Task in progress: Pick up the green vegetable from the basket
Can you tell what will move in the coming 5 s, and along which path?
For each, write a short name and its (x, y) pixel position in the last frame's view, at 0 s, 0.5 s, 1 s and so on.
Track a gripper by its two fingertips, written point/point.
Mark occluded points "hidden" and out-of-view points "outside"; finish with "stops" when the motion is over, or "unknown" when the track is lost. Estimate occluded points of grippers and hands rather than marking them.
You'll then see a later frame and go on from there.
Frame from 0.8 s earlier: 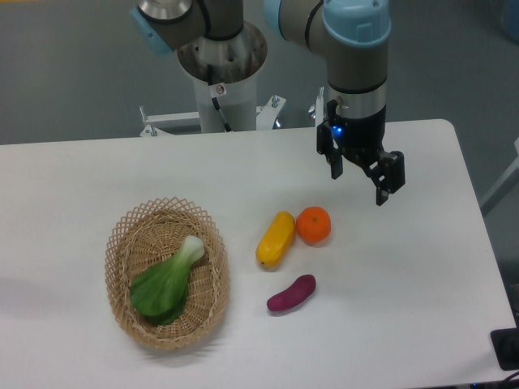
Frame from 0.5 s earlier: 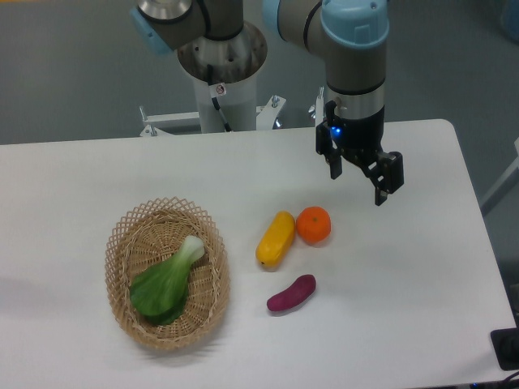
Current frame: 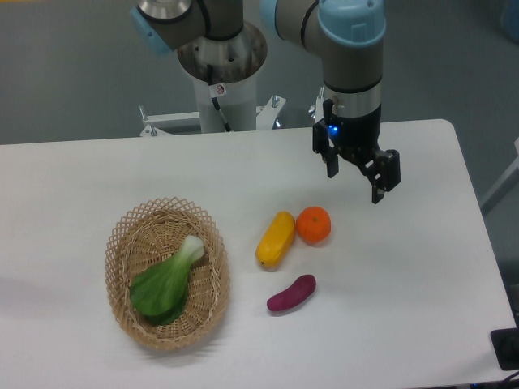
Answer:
green bok choy: (165, 284) (165, 284) (165, 284) (165, 284) (165, 284) (165, 284) (162, 284) (184, 283) (208, 283) (235, 281) (282, 262)
gripper: (375, 199)/(334, 176) (360, 203)/(315, 185) (297, 229)/(252, 213) (217, 249)/(180, 227) (199, 262)/(165, 238) (198, 264)/(165, 240) (191, 259)/(179, 251) (189, 261)/(179, 253) (204, 263)/(191, 255) (274, 251)/(260, 243) (362, 217)/(348, 210)

